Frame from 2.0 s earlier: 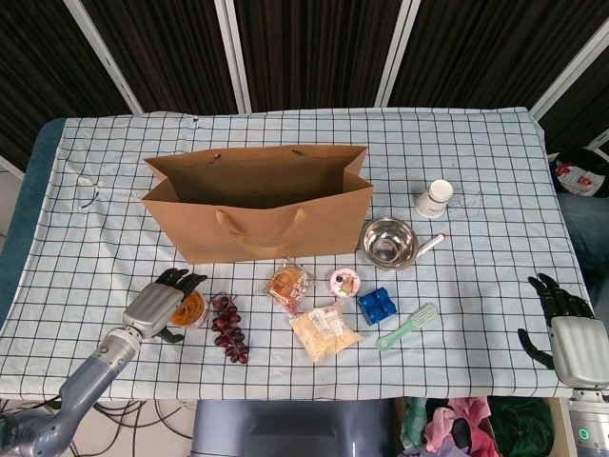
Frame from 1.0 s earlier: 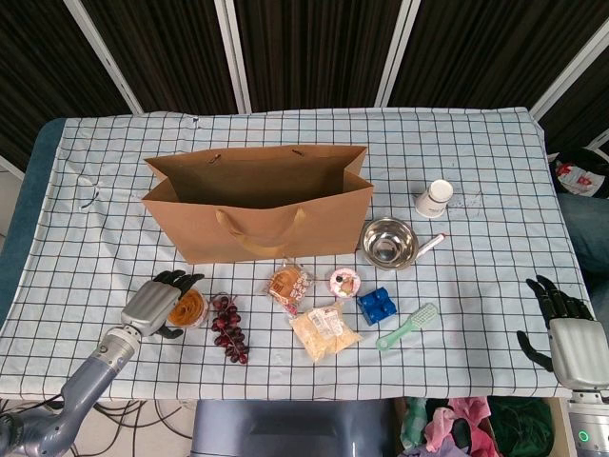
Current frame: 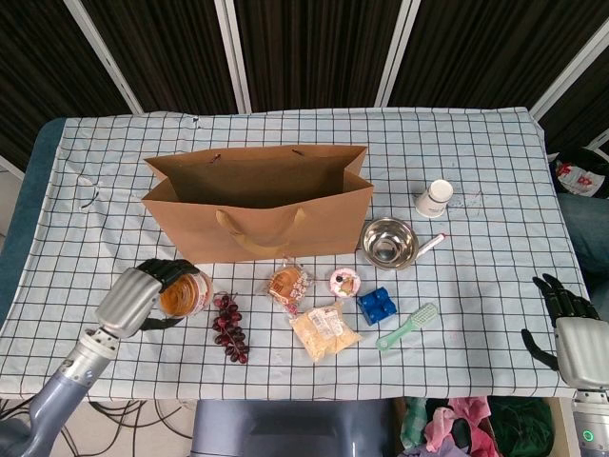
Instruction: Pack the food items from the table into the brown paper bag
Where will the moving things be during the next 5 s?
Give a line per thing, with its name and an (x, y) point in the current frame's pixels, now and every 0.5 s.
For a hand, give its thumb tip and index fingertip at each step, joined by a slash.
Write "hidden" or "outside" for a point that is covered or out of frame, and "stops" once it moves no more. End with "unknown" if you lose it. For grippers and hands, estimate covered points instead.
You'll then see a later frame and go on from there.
clear jar with orange contents: (186, 293) (194, 222) (230, 162) (261, 202) hidden hidden hidden hidden hidden hidden hidden
bunch of red grapes: (229, 328) (229, 328) (229, 328) (229, 328) (229, 328) (229, 328) (229, 328) (229, 328) (229, 328) (228, 326) (221, 314)
left robot hand: (182, 318)/(199, 271) (194, 254)/(206, 192) (225, 200)/(244, 129) (259, 205)/(265, 117) (189, 230)/(185, 139) (151, 315)/(171, 250) (179, 340)/(217, 289) (205, 338)/(249, 297) (215, 338)/(252, 307) (220, 336)/(247, 314) (212, 325)/(238, 303)
right robot hand: (523, 330)/(533, 278) (523, 330)/(532, 277) (525, 329)/(533, 278) (531, 328)/(540, 276) (536, 326)/(548, 274) (531, 327)/(542, 275) (534, 327)/(544, 276) stops

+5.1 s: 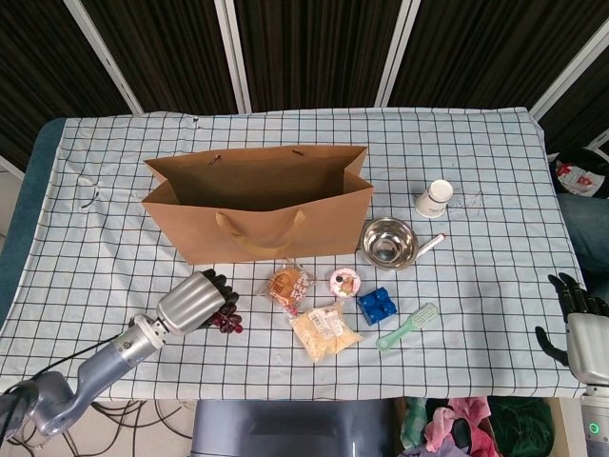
bunch of red grapes: (219, 311) (197, 277) (228, 197) (250, 173) (248, 210) (251, 214) stops
left robot hand: (210, 323)/(236, 300) (184, 287)/(213, 256) (217, 213)/(239, 175) (241, 188)/(261, 141) (238, 205)/(264, 139) (203, 227)/(222, 159) (135, 311)/(157, 261) (199, 346)/(232, 304) (257, 318)/(291, 275) (282, 311)/(315, 269) (287, 306)/(310, 279)
right robot hand: (538, 328)/(549, 276) (541, 328)/(554, 275) (545, 326)/(559, 275) (554, 324)/(571, 273) (556, 323)/(574, 271) (554, 323)/(571, 271) stops

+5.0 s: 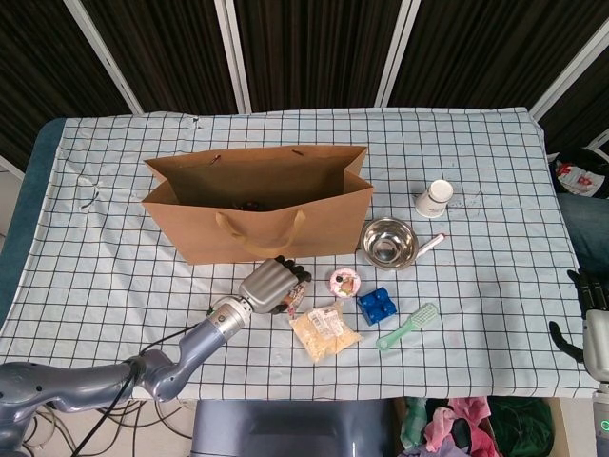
wrapped bread bun: (287, 288) (277, 300) (255, 288) (258, 212) (254, 176) hidden hidden hidden hidden hidden hidden
left robot hand: (287, 306)/(310, 279) (274, 318)/(302, 288) (245, 314)/(282, 274) (254, 242)/(285, 193) (252, 205)/(273, 145) (223, 217)/(241, 139) (105, 292)/(109, 223) (77, 337)/(69, 271) (74, 333)/(64, 268) (69, 328)/(54, 263) (68, 329)/(53, 262)
right robot hand: (552, 323)/(569, 271) (552, 323)/(569, 270) (553, 323)/(570, 270) (551, 323)/(568, 272) (554, 322)/(571, 271) (550, 323)/(565, 272) (516, 330)/(519, 278) (428, 359)/(402, 307) (361, 369)/(324, 326) (327, 355)/(291, 315) (326, 349)/(296, 312)

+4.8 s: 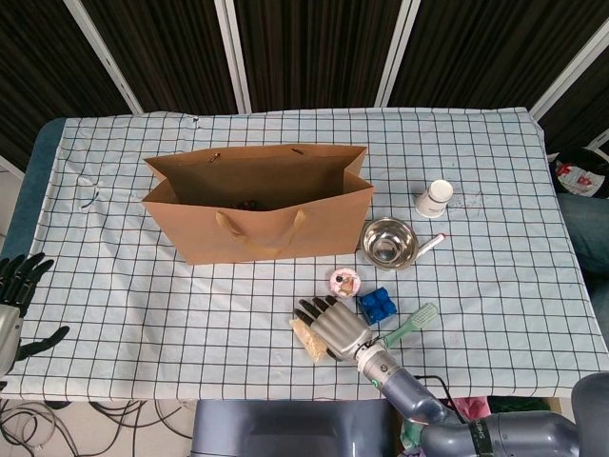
packet of yellow crumbs: (324, 331) (323, 331) (324, 327) (351, 297) (373, 244) (333, 186) (289, 171) (265, 206) (266, 230) stops
right robot hand: (327, 350)/(295, 311) (325, 347)/(297, 313) (323, 337)/(304, 311) (353, 308)/(336, 278) (377, 260)/(360, 221) (340, 201)/(320, 160) (296, 185)/(274, 143) (270, 181)/(244, 131) (290, 179)/(264, 116) (357, 264)/(336, 210) (354, 302)/(334, 259)

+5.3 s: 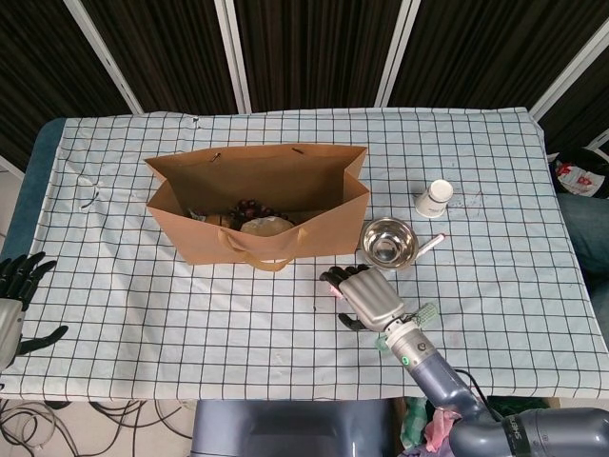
small pink cake: (344, 283) (344, 283) (344, 283) (341, 284) (345, 283) (403, 258) (418, 192) (342, 162) (295, 169) hidden hidden
right robot hand: (340, 315)/(321, 277) (346, 307)/(328, 270) (348, 303)/(331, 267) (344, 301)/(330, 267) (347, 300)/(336, 265) (401, 278)/(395, 236) (411, 216)/(408, 165) (342, 190)/(331, 136) (299, 190)/(280, 133) (345, 189)/(335, 123) (412, 182)/(414, 105)

